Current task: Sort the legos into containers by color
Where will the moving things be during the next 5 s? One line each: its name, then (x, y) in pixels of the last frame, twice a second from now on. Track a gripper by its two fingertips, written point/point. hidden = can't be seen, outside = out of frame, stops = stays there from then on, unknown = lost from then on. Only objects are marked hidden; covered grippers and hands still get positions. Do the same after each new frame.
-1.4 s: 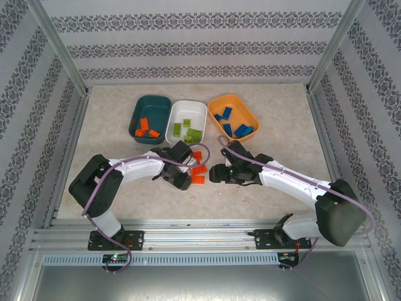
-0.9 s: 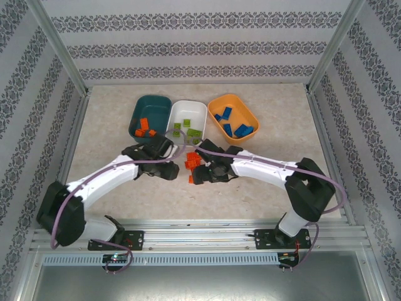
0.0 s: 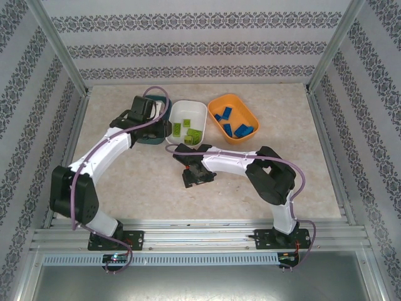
red lego brick: (191, 164) (191, 164) (191, 164) (191, 164) (191, 164) hidden hidden hidden hidden hidden (199, 162)
robot's left gripper: (162, 129)/(169, 129) (175, 127)/(182, 127) (172, 125)/(187, 125) (118, 122)/(139, 119) (122, 149)/(144, 146) (152, 159)/(173, 161) (181, 171)/(202, 176) (189, 168)/(211, 168) (191, 169)/(209, 169) (193, 170)/(206, 170) (171, 165)/(184, 164)
robot's right gripper: (191, 183)/(204, 180) (201, 183)/(214, 181) (201, 168)/(214, 167) (164, 133)/(176, 134) (150, 113)/(164, 116) (174, 117)/(188, 121) (220, 158)/(237, 160) (225, 161)/(241, 164) (228, 163)/(244, 166) (227, 162)/(243, 166) (212, 165)/(229, 166)

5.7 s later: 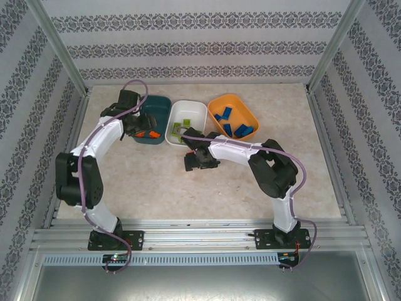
robot's left gripper: (139, 129)/(151, 125) (142, 124)/(157, 120) (134, 119)/(154, 113) (123, 136)/(143, 129) (135, 154)/(155, 148) (160, 161)/(180, 159) (178, 164)/(200, 166) (184, 163)/(205, 164) stops
robot's right gripper: (191, 167)/(208, 165) (193, 165)/(206, 164) (186, 157)/(199, 156) (156, 120)/(168, 120) (153, 110)/(170, 110) (193, 115)/(212, 115) (221, 150)/(240, 150) (224, 158)/(243, 159) (225, 160)/(243, 163) stops

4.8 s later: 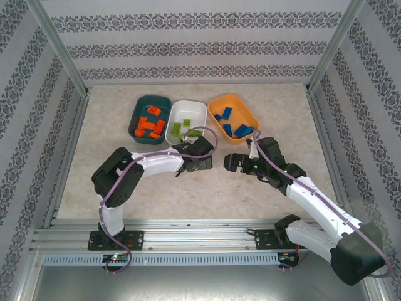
robot's left gripper: (185, 163)/(206, 161) (184, 162)/(203, 161) (185, 161)/(202, 160) (187, 157)/(203, 157) (190, 152)/(203, 152) (179, 164)/(192, 163) (144, 144)/(158, 141) (140, 114)/(153, 109) (150, 112)/(161, 108) (151, 115)/(163, 112) (147, 118)/(165, 113)
robot's right gripper: (226, 161)/(244, 163) (226, 162)/(244, 164) (225, 163)/(244, 165) (225, 164)/(243, 167) (225, 165)/(243, 168) (228, 167)/(246, 170) (229, 167)/(247, 170) (229, 166)/(247, 169) (228, 169)/(246, 172) (223, 170)/(241, 174) (219, 168)/(236, 172)

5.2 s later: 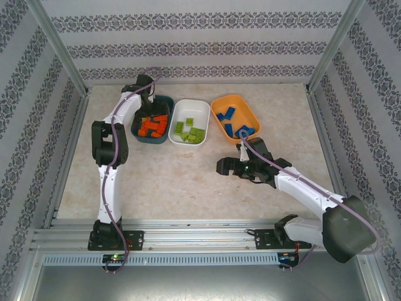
robot's left gripper: (146, 119)/(164, 114) (139, 110)/(159, 103) (136, 120)/(154, 111) (127, 145)/(146, 137) (121, 150)/(143, 147) (112, 149)/(135, 146) (118, 142)/(139, 142) (121, 140)/(142, 141) (120, 140)/(142, 141) (116, 141)/(137, 140) (115, 140)/(137, 139)
robot's right gripper: (218, 168)/(236, 171) (218, 167)/(235, 170) (222, 154)/(241, 155) (243, 138)/(266, 134) (255, 136)/(277, 134) (252, 139)/(273, 136) (252, 135)/(272, 133) (252, 135)/(273, 133) (254, 138)/(275, 136) (257, 145)/(279, 144) (259, 133)/(281, 133)

